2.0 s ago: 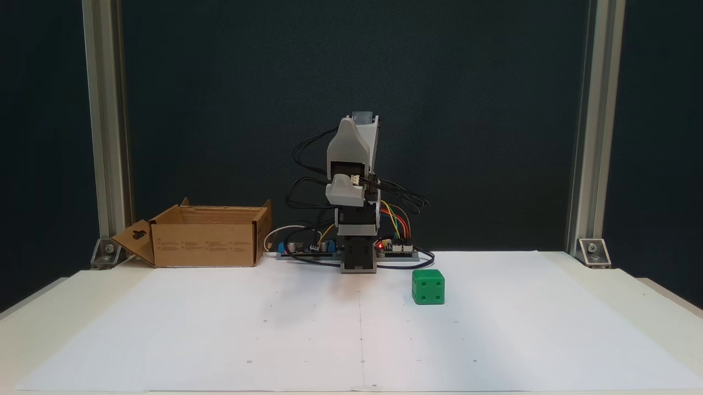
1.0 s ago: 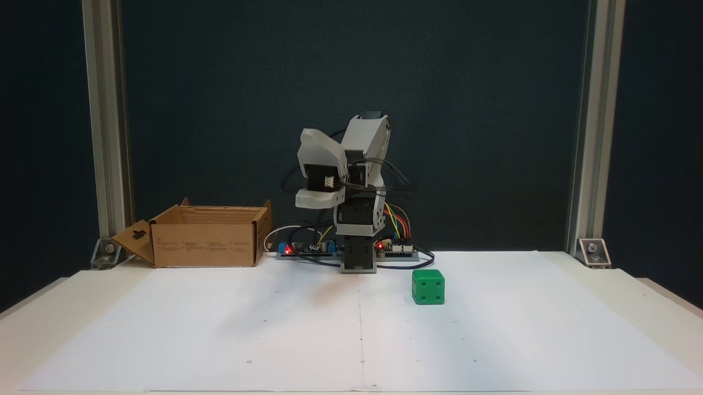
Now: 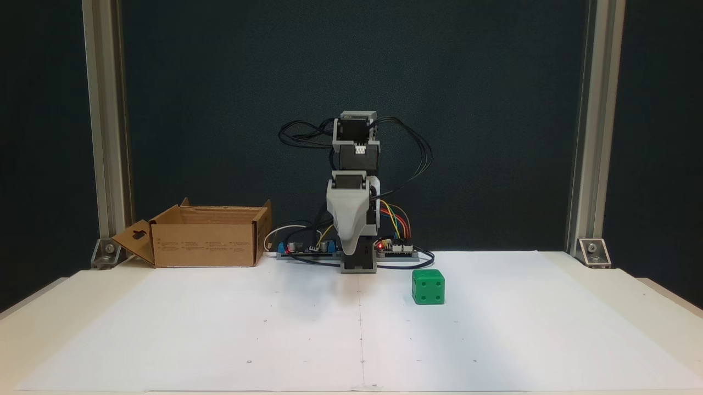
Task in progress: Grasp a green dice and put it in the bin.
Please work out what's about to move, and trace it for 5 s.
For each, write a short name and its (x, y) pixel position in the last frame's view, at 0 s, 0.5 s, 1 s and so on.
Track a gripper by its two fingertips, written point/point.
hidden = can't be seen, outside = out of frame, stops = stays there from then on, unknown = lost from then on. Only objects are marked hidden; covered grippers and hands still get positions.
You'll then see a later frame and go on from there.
gripper: (348, 223)/(354, 242) (355, 206)/(357, 218) (415, 214)/(387, 218) (473, 219)/(430, 222) (475, 219)/(431, 222) (477, 235)/(433, 235) (472, 255)/(428, 254) (460, 256)/(418, 257) (471, 252)/(428, 257) (484, 261)/(441, 267) (485, 271)/(442, 275)

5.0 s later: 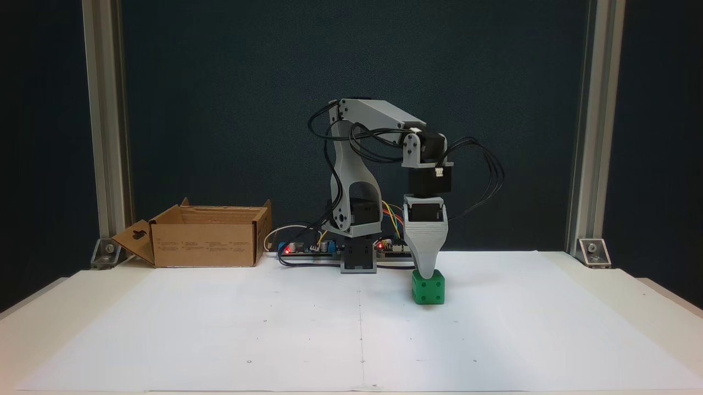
green dice: (428, 286) (428, 286) (428, 286) (428, 286) (428, 286) (428, 287) (427, 286) (421, 234) (312, 201) (258, 189) (240, 192)
gripper: (485, 271)/(442, 275) (483, 282)/(441, 284) (484, 287)/(441, 289) (470, 296)/(429, 295) (477, 295)/(435, 296) (480, 298)/(439, 299) (462, 302)/(440, 303) (462, 249)/(438, 252) (325, 200)/(317, 204) (196, 189)/(216, 195) (211, 186)/(224, 192)

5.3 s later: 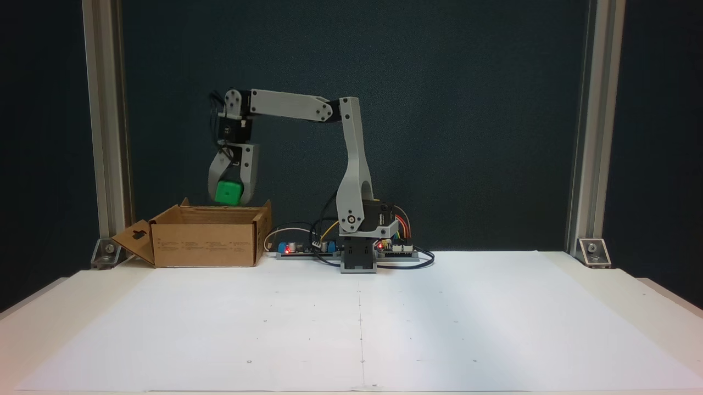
gripper: (201, 198)/(211, 205) (185, 216)/(196, 223) (174, 209)/(196, 221) (144, 141)/(165, 166) (182, 49)/(208, 98) (346, 71)/(353, 122) (361, 111)/(367, 162) (360, 62)/(367, 118) (353, 71)/(359, 125) (344, 82)/(350, 131) (345, 92)/(350, 138)

